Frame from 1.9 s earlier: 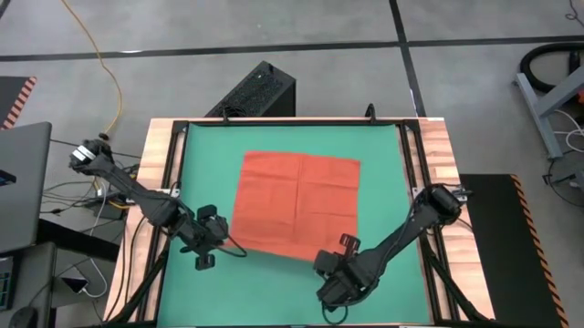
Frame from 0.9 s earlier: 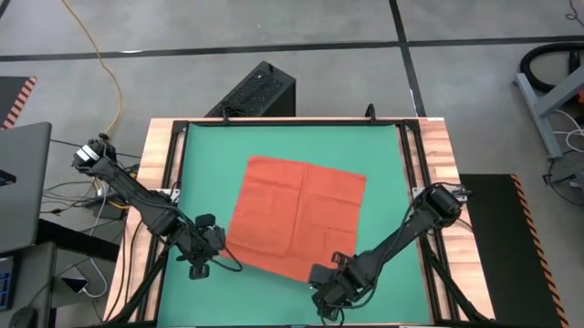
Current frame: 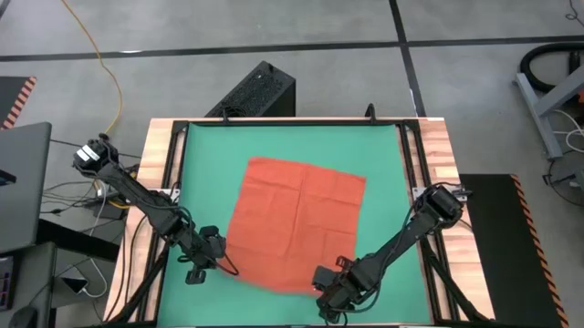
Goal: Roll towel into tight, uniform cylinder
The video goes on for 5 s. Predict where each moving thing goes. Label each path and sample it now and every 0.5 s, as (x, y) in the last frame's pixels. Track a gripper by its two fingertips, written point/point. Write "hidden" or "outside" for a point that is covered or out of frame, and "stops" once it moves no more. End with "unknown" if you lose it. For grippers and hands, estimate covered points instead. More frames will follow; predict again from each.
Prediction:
orange towel: (292, 227) (291, 230) (291, 230) (291, 230) (290, 230) (286, 233) (281, 235) stops
robot's left gripper: (217, 267)/(217, 269) (220, 257)/(218, 262) (251, 220)/(250, 220) (252, 201)/(252, 201) (247, 208)/(247, 208) (236, 214)/(236, 214) (237, 213)/(237, 213) (231, 228)/(231, 228) (218, 273)/(218, 273) (219, 299)/(218, 301) (215, 293)/(213, 300)
robot's right gripper: (327, 298)/(329, 292) (336, 282)/(340, 272) (335, 229)/(335, 228) (329, 213)/(329, 213) (337, 220)/(337, 220) (348, 229)/(348, 229) (339, 223)/(340, 222) (325, 260)/(325, 257) (329, 291)/(329, 277) (329, 313)/(327, 297) (333, 317)/(331, 302)

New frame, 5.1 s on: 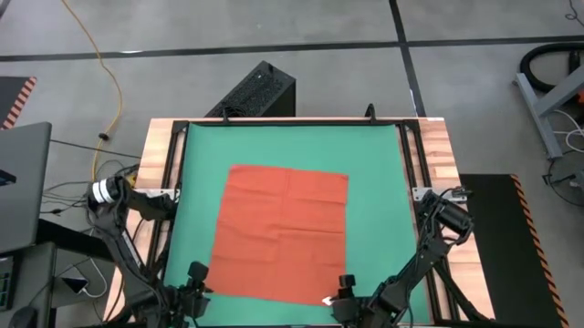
orange towel: (281, 235) (281, 235) (281, 235) (282, 234) (283, 229) (285, 221) (285, 212) (284, 204) (283, 197) stops
robot's left gripper: (214, 294)/(212, 301) (212, 283)/(210, 289) (205, 283)/(205, 283) (208, 278)/(208, 278) (223, 272)/(223, 272) (222, 246)/(222, 246) (228, 222)/(228, 222) (219, 200)/(219, 200) (217, 183)/(217, 183) (222, 176)/(222, 176) (223, 168)/(223, 168)
robot's right gripper: (332, 317)/(330, 301) (332, 316)/(331, 300) (332, 308)/(332, 299) (331, 300)/(331, 299) (331, 289)/(331, 289) (342, 262)/(342, 262) (334, 239)/(334, 239) (329, 212)/(329, 212) (332, 188)/(332, 188) (333, 181)/(333, 181) (339, 178)/(339, 178)

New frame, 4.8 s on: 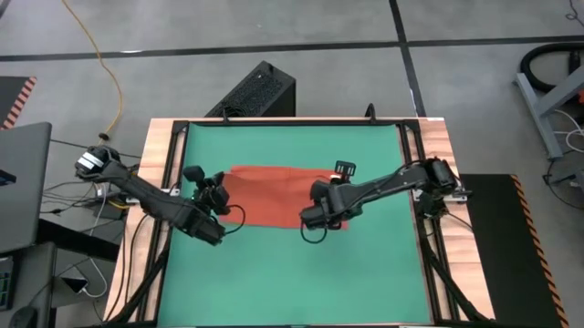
robot's left gripper: (222, 171)/(222, 171) (227, 165)/(227, 165) (229, 164)/(229, 164) (230, 167)/(230, 167) (231, 170)/(231, 170) (234, 173)/(235, 176) (243, 181)/(245, 187) (248, 206)/(250, 212) (248, 207)/(250, 211) (241, 211)/(241, 211) (240, 217)/(240, 217)
robot's right gripper: (337, 179)/(337, 179) (339, 177)/(339, 177) (337, 175)/(337, 175) (335, 177)/(335, 177) (335, 176)/(335, 176) (334, 176)/(336, 172) (323, 185)/(326, 177) (320, 215)/(323, 208) (330, 214)/(333, 210) stops

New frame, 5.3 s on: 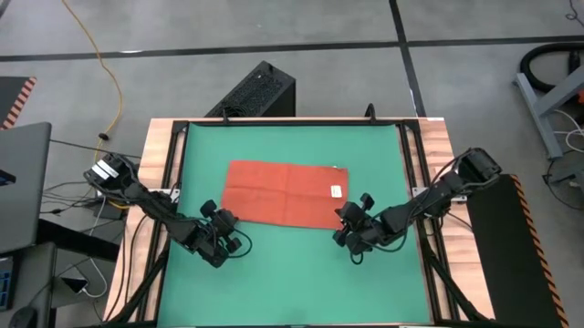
orange towel: (286, 194) (286, 194) (286, 194) (286, 194) (286, 195) (295, 214) (309, 230) stops
robot's left gripper: (240, 219)/(240, 219) (244, 225)/(244, 225) (253, 224)/(253, 224) (244, 217)/(244, 217) (240, 217)/(240, 217) (247, 224)/(247, 224) (258, 228)/(258, 228) (270, 230)/(270, 230) (271, 229)/(271, 229) (269, 237)/(269, 237) (267, 245)/(267, 245)
robot's right gripper: (335, 211)/(335, 211) (338, 205)/(339, 205) (312, 218)/(312, 217) (278, 220)/(278, 220) (283, 225)/(283, 224) (300, 250)/(300, 250) (324, 261)/(325, 261) (338, 242)/(339, 242) (345, 206)/(345, 206) (338, 186)/(338, 185) (338, 178)/(338, 178)

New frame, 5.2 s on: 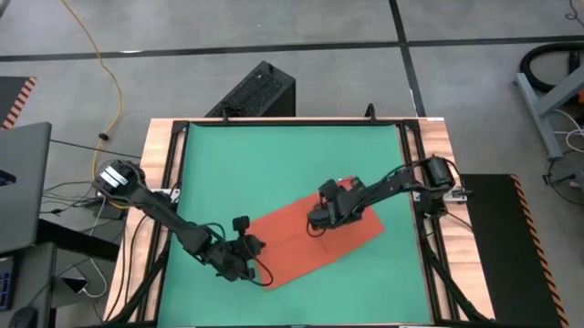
orange towel: (312, 232) (314, 228) (304, 225) (299, 224) (299, 224) (303, 225) (311, 219) (313, 218) (313, 218) (308, 219) (303, 221)
robot's left gripper: (267, 245)/(267, 245) (266, 241)/(266, 241) (266, 241)/(266, 241) (267, 237)/(267, 237) (270, 232)/(270, 232) (269, 240)/(269, 240) (271, 245)/(271, 245) (281, 253)/(281, 253) (286, 257)/(286, 257) (275, 264)/(275, 264) (272, 267)/(272, 267)
robot's right gripper: (337, 185)/(337, 185) (344, 188)/(345, 188) (314, 178)/(314, 178) (293, 175)/(293, 175) (295, 241)/(295, 241) (318, 256)/(318, 256) (332, 244)/(333, 243) (324, 266)/(324, 265) (328, 274)/(328, 274) stops

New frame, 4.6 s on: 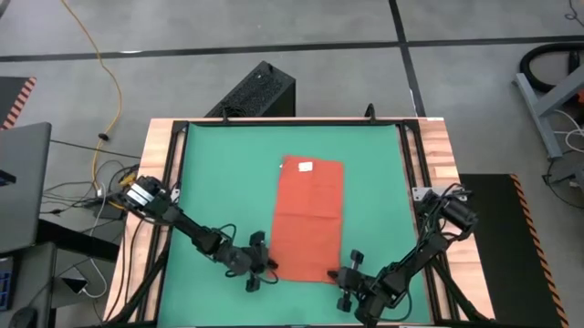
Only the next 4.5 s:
robot's right gripper: (330, 272)/(330, 272) (331, 273)/(332, 272) (328, 289)/(329, 277) (329, 293)/(329, 274) (328, 290)/(329, 272) (333, 282)/(333, 271) (333, 279)/(333, 278) (331, 283)/(331, 283) (331, 286)/(331, 286) (324, 273)/(324, 273)

